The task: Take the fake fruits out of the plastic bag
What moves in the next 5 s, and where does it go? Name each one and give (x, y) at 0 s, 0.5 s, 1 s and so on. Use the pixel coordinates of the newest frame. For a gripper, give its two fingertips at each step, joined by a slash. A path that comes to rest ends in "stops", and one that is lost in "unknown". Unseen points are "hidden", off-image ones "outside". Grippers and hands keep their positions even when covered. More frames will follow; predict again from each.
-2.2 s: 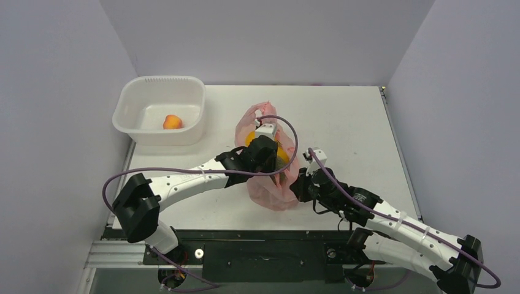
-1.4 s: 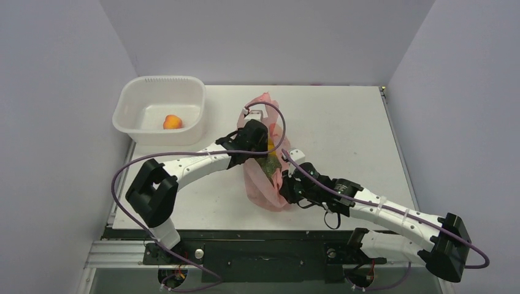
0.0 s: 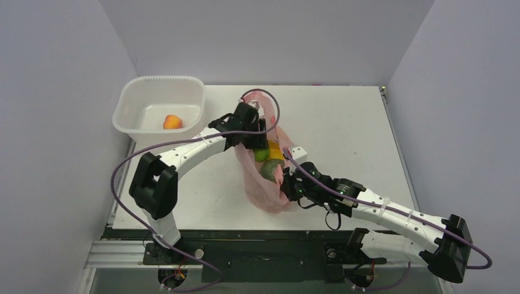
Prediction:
green lime: (261, 153) (259, 155) (258, 156) (258, 155) (258, 155) (259, 155) (261, 153) (267, 150) (265, 154) (232, 144) (185, 118)
robot's left gripper: (253, 147)/(267, 146) (250, 147)/(263, 145) (244, 150)/(263, 151) (252, 145)/(260, 146) (246, 151)/(264, 152) (248, 156)/(265, 158) (254, 147)/(269, 147) (266, 147)/(276, 142) (266, 156)/(273, 148) (217, 136)/(233, 128) (171, 113)/(188, 105)
robot's right gripper: (281, 188)/(282, 187) (282, 187)/(283, 186) (282, 187)/(284, 186) (282, 187)/(284, 186) (282, 187)/(284, 186) (282, 187)/(284, 187) (282, 187)/(284, 187) (286, 184)/(288, 183) (300, 176)/(302, 176) (299, 176)/(301, 176) (302, 173)/(304, 173)

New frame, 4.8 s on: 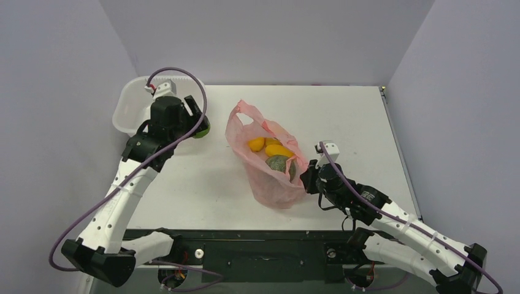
green lime: (199, 128) (169, 107) (180, 107) (184, 109) (186, 111) hidden hidden (186, 112) stops
robot's left gripper: (186, 125)/(205, 117) (157, 108)/(172, 99) (169, 108)/(182, 99) (175, 109)/(190, 99) (170, 107)/(191, 96) (220, 132)/(245, 128) (254, 157)/(267, 157) (268, 154)/(272, 153) (266, 152)/(276, 147) (270, 141)/(278, 138) (270, 135)/(280, 134)

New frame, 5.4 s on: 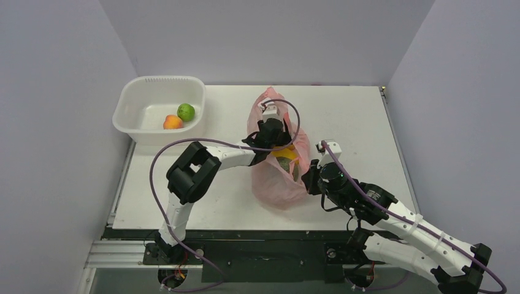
yellow pear: hidden hidden (292, 146) (292, 145) hidden hidden (294, 149) (290, 150) (260, 127) (186, 113) (158, 113)
robot's left gripper: (277, 135)/(292, 134) (292, 131)/(302, 131) (286, 136)/(291, 136) (282, 139)/(298, 141) (284, 139)/(300, 144) (285, 144)/(299, 148) (285, 152)/(299, 150) (281, 155)/(294, 152) (256, 133)/(268, 128) (173, 120)/(185, 108) (152, 123)/(161, 110)
robot's right gripper: (302, 177)/(304, 177) (309, 183)/(311, 182) (311, 182)/(313, 182) (312, 181)/(314, 181) (312, 181)/(314, 181) (313, 181)/(315, 181) (316, 179)/(318, 179) (316, 178)/(318, 178) stops

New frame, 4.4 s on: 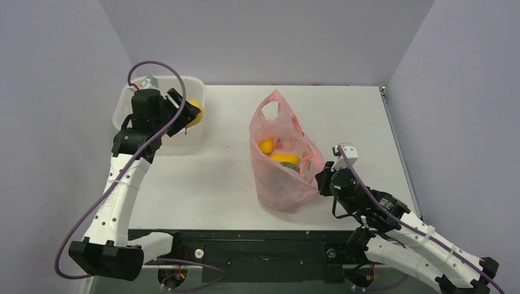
pink plastic bag: (284, 157) (284, 156) (283, 156) (283, 155) (283, 156) (282, 156) (282, 157) (276, 160) stops
yellow pear: (193, 113) (161, 115) (147, 107) (153, 104) (154, 107) stops
robot's left gripper: (185, 121)/(198, 110) (156, 122)/(165, 109) (144, 114)/(151, 102) (146, 107)/(157, 98) (150, 115)/(165, 107) (144, 117)/(161, 108) (189, 126)/(210, 121) (225, 150)/(244, 151) (258, 163)/(274, 164) (266, 158)/(277, 155) (265, 153)/(277, 149)
robot's right gripper: (316, 175)/(318, 175) (317, 175)/(319, 174) (312, 174)/(314, 173) (318, 171)/(320, 171) (326, 175)/(328, 175) (327, 174)/(329, 174) (310, 174)/(312, 173) (284, 189)/(285, 188) (289, 187)/(291, 186) (287, 188)/(289, 187) (284, 189)/(286, 188)

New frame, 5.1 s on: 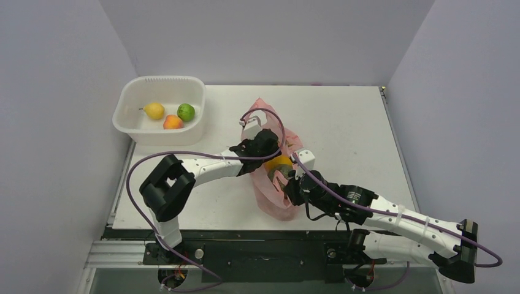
orange-yellow lemon: hidden hidden hidden (277, 143) (254, 131) (214, 113) (186, 96) (170, 90) (171, 96) (179, 103) (178, 104)
robot's left gripper: (265, 153)/(277, 148) (260, 154)/(275, 147) (257, 147)/(269, 142) (269, 151)/(280, 147) (274, 161)/(281, 151) (222, 129)/(224, 117) (175, 100)/(177, 87) (166, 96)/(172, 84) (167, 103)/(174, 91) (167, 109)/(177, 96) (169, 97)/(183, 84)
robot's right gripper: (284, 189)/(286, 188) (284, 190)/(286, 189) (287, 190)/(289, 189) (287, 187)/(289, 187) (294, 188)/(296, 188) (300, 184)/(302, 183) (307, 174)/(309, 174) (318, 169)/(320, 169) (327, 167)/(329, 166) (329, 166)/(332, 165) (323, 166)/(325, 165)

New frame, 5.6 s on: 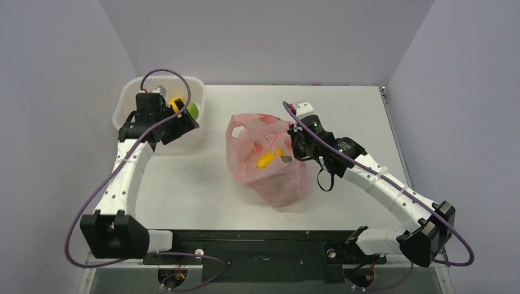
pink plastic bag: (268, 158) (256, 162) (255, 167) (251, 162) (252, 162) (260, 160) (264, 158) stops
long yellow mango: (269, 158) hidden hidden (254, 158) (256, 158) (261, 157) (261, 154) (262, 153) (255, 142) (230, 128) (207, 127)
dark green melon: (282, 163) hidden hidden (271, 167) (272, 167) (277, 166) (279, 166) stops
robot's left gripper: (181, 135)/(198, 125) (207, 176)/(221, 166) (244, 192)/(260, 190) (237, 167)/(246, 166) (244, 159)/(253, 160) (249, 151)/(261, 153) (254, 147)/(267, 152) (256, 152)/(267, 156) (252, 137)/(264, 140) (234, 133)/(244, 129) (186, 117)/(188, 106)
robot's right gripper: (292, 146)/(294, 145) (282, 187)/(283, 186) (284, 184)/(286, 183) (280, 175)/(282, 174) (282, 176)/(284, 175) (292, 175)/(294, 174) (293, 175)/(295, 175) (294, 176)/(296, 175) (294, 176)/(296, 175) (299, 177)/(301, 177) (306, 174)/(308, 174)

